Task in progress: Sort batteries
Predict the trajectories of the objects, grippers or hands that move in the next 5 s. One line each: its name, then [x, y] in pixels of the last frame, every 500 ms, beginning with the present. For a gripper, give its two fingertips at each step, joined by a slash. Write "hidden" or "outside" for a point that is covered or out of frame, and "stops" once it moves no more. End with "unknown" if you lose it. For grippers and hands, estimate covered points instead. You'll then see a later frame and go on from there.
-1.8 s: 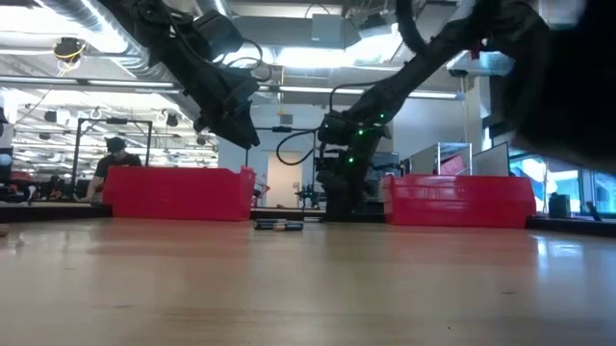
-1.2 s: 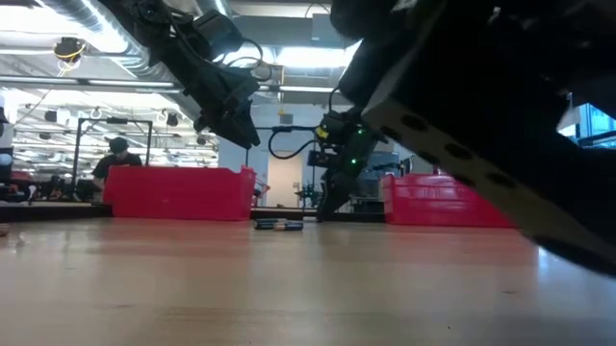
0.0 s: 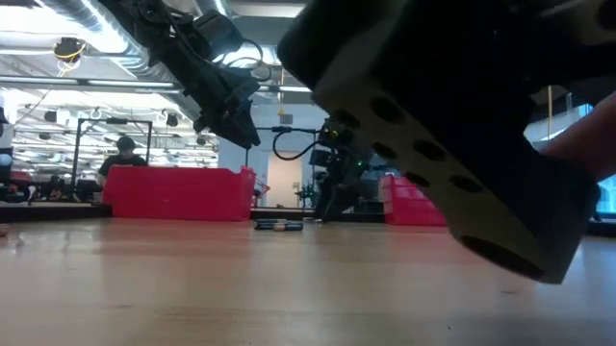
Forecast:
silver battery: [314, 220] [323, 221] [332, 222] [342, 223] [350, 225] [349, 225] [346, 225] [340, 214] [323, 156] [296, 94] [297, 94]
robot's left gripper: [250, 147]/[257, 144] [250, 147]/[257, 143] [249, 147]/[257, 144] [249, 147]/[257, 144] [254, 145]/[261, 142] [255, 144]/[261, 141] [255, 144]/[262, 141] [255, 144]/[262, 141] [276, 121]/[280, 116] [290, 98]/[295, 87] [299, 88]/[301, 82]
robot's right gripper: [324, 219]/[315, 215] [329, 225]/[323, 224] [342, 229]/[341, 229] [363, 227]/[361, 228] [370, 215]/[365, 219] [365, 236]/[363, 235] [360, 242]/[361, 241] [355, 235]/[355, 234] [318, 151]/[318, 151] [301, 101]/[301, 101] [301, 100]/[301, 101]

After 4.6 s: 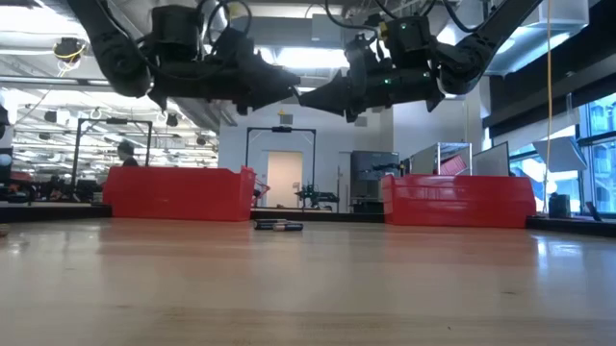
silver battery: [296, 93] [297, 94] [297, 118] hidden hidden hidden hidden hidden hidden hidden hidden
robot's left gripper: [294, 92]/[299, 81] [299, 89]/[301, 85] [299, 108]/[299, 107] [228, 120]/[229, 120] [175, 170]/[176, 170] [177, 190]/[179, 190] [180, 201]/[183, 202] [180, 189]/[190, 189] [205, 131]/[215, 130] [228, 132]/[235, 133] [229, 162]/[236, 160]
robot's right gripper: [301, 100]/[301, 101] [301, 100]/[301, 100] [305, 111]/[308, 115] [315, 124]/[321, 130] [315, 121]/[320, 125] [316, 125]/[320, 128] [316, 127]/[321, 130] [317, 129]/[321, 132] [318, 133]/[321, 136] [321, 143]/[313, 144] [315, 185]/[304, 184]

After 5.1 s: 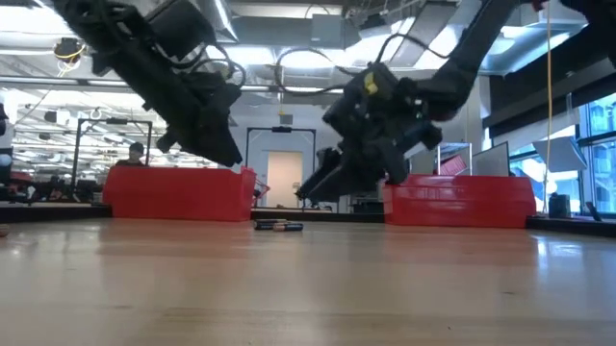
black and copper battery: [288, 227] [288, 227] [284, 227] [302, 210] [381, 144] hidden hidden hidden hidden hidden hidden
robot's left gripper: [232, 163]/[239, 160] [229, 159]/[235, 157] [233, 151]/[239, 148] [229, 144]/[235, 141] stops
robot's right gripper: [310, 195]/[298, 193] [297, 231]/[290, 226] [297, 235]/[297, 234] [310, 211]/[310, 211] [383, 144]/[383, 144] [440, 172]/[441, 172] [451, 202]/[452, 203] [439, 194]/[448, 195] [441, 157]/[449, 159] [437, 186]/[437, 186] [415, 192]/[416, 191]

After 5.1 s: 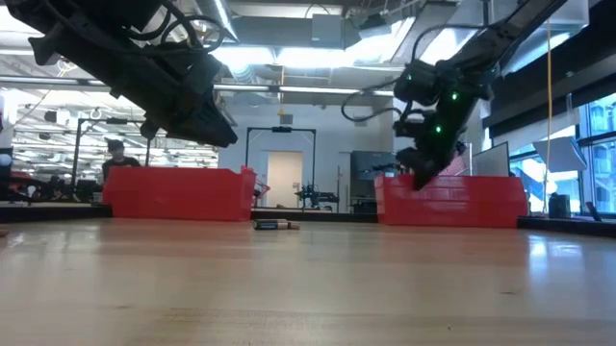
black and copper battery: [270, 226] [270, 226] [272, 226] [277, 228] [282, 229] [304, 230] [324, 232] [340, 234] [349, 234] [346, 234] [337, 233]
black and copper battery: [286, 226] [286, 226] [289, 226] [298, 225] [307, 225] [367, 158] [432, 174] hidden hidden hidden hidden
black and copper battery: [270, 222] [270, 222] [276, 222] [289, 220] [302, 219] [299, 219] [297, 220] [293, 221] [288, 223] [282, 224] [279, 226]
black and copper battery: hidden hidden hidden hidden [159, 217] [141, 217] [121, 217] [98, 216] [80, 216] stops
robot's left gripper: [228, 142]/[234, 138] [227, 151]/[233, 148] [227, 152]/[234, 149] [226, 153]/[233, 150] [226, 153]/[232, 150] [225, 154]/[232, 151] [225, 154]/[232, 151] [225, 154]/[232, 151] [230, 157]/[237, 156] [265, 198]/[272, 200] [267, 228]/[270, 232]
robot's right gripper: [414, 189]/[415, 189] [323, 181]/[324, 181] [295, 224]/[299, 223] [301, 242]/[302, 242] [318, 230]/[318, 230] [378, 151]/[378, 151] [434, 179]/[435, 179] [434, 185]/[439, 184] [384, 118]/[386, 121] [336, 167]/[336, 172] [336, 170]/[335, 177]

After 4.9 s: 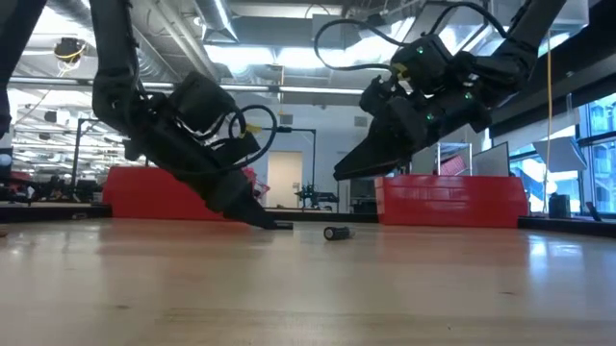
black and copper battery: [339, 234] [332, 233] [326, 232] stops
black and copper battery: [279, 226] [281, 226] [281, 226] [288, 226] [358, 185] [411, 147] hidden hidden hidden hidden hidden
robot's left gripper: [266, 227]/[269, 231] [268, 229]/[269, 232] [266, 233]/[268, 236] [265, 229]/[266, 232] [244, 230]/[250, 231] [249, 225]/[255, 227] [250, 224]/[256, 226] [250, 224]/[256, 226] [246, 217]/[257, 217] [166, 190]/[180, 194] [90, 199]/[96, 201]
robot's right gripper: [336, 170]/[335, 177] [316, 198]/[317, 201] [281, 228]/[285, 222] [299, 248]/[299, 247] [354, 168]/[355, 168] [419, 151]/[421, 152] [424, 184]/[425, 184] [422, 192]/[426, 192] [421, 141]/[425, 141] [357, 148]/[360, 149] [331, 151]/[334, 150]

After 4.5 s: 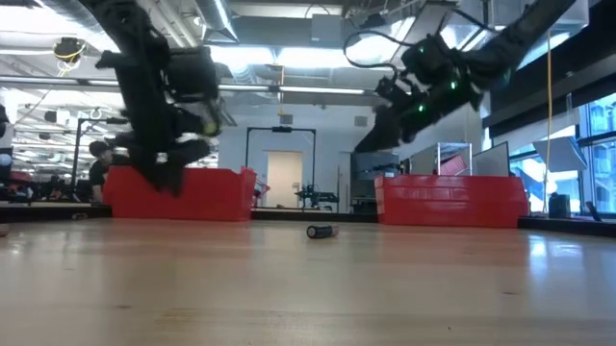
black and copper battery: [80, 216] [80, 216] [80, 216] [80, 216] [80, 216] [95, 217] [127, 219] [151, 220] [162, 221] [159, 221] [157, 221]
robot's left gripper: [166, 190]/[180, 194] [90, 199]/[96, 201] [66, 205]/[66, 205] [86, 198]/[86, 198] [90, 199]/[90, 199] [78, 209]/[78, 209] [108, 207]/[108, 207] [150, 202]/[159, 204] [155, 216]/[174, 214] [146, 215]/[165, 214] [146, 201]/[168, 196]
robot's right gripper: [357, 148]/[360, 149] [331, 151]/[334, 150] [331, 151]/[334, 150] [331, 151]/[334, 151] [332, 151]/[334, 151] [332, 152]/[335, 152] [332, 152]/[335, 152] [333, 155]/[335, 155] [331, 150]/[334, 150] stops

